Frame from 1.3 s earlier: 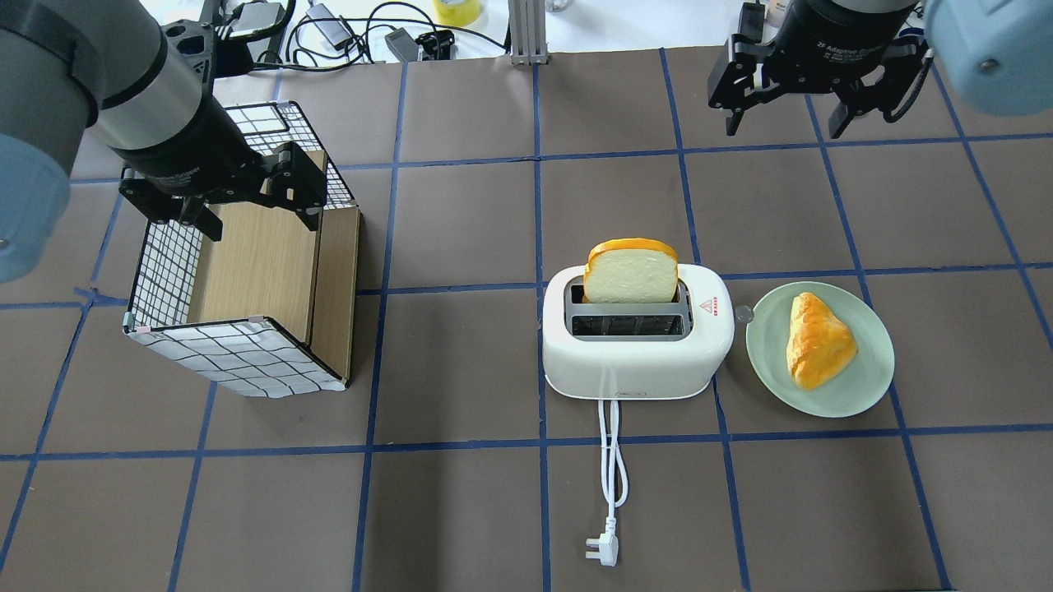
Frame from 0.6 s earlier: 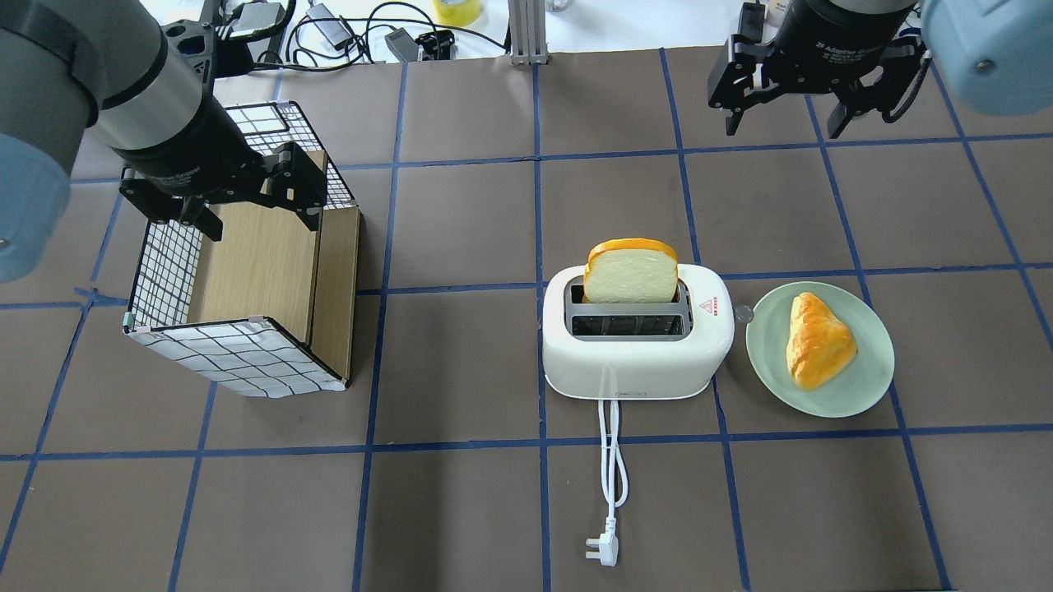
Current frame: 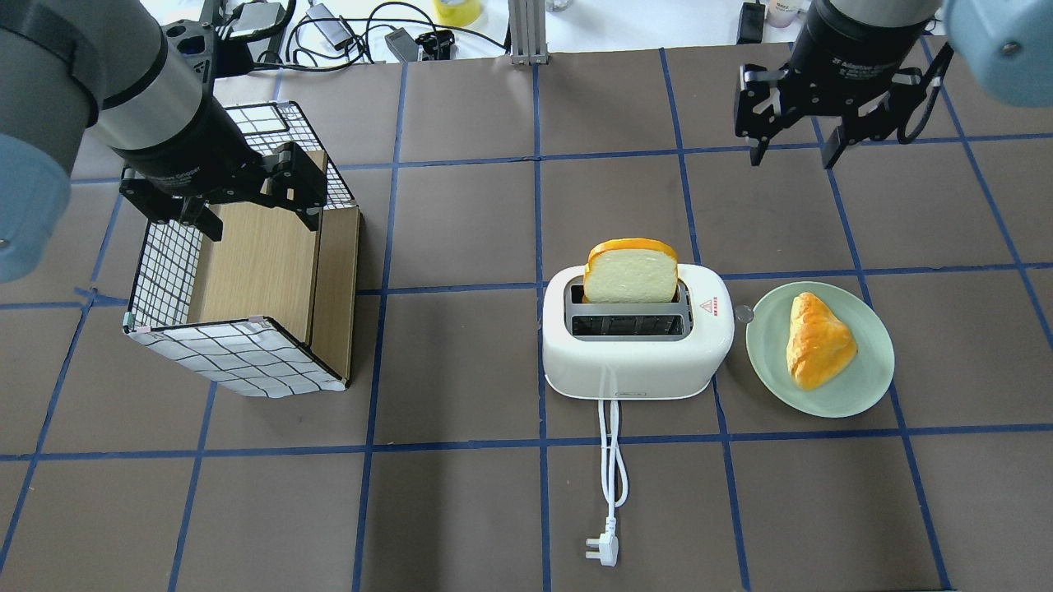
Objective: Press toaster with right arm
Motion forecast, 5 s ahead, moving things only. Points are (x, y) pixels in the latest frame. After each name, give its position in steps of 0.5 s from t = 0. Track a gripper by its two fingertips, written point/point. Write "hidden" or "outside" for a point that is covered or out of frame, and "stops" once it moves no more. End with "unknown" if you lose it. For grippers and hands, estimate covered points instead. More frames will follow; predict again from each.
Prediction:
robot's right gripper: (776, 205)/(815, 205) (776, 272)/(777, 272) (756, 308)/(756, 308) (742, 312)/(743, 312) (741, 313)/(741, 313) (743, 314)/(743, 314) (740, 318)/(740, 319) (735, 320)/(736, 320) (736, 318)/(736, 318) (757, 297)/(758, 297) (815, 227)/(815, 228)

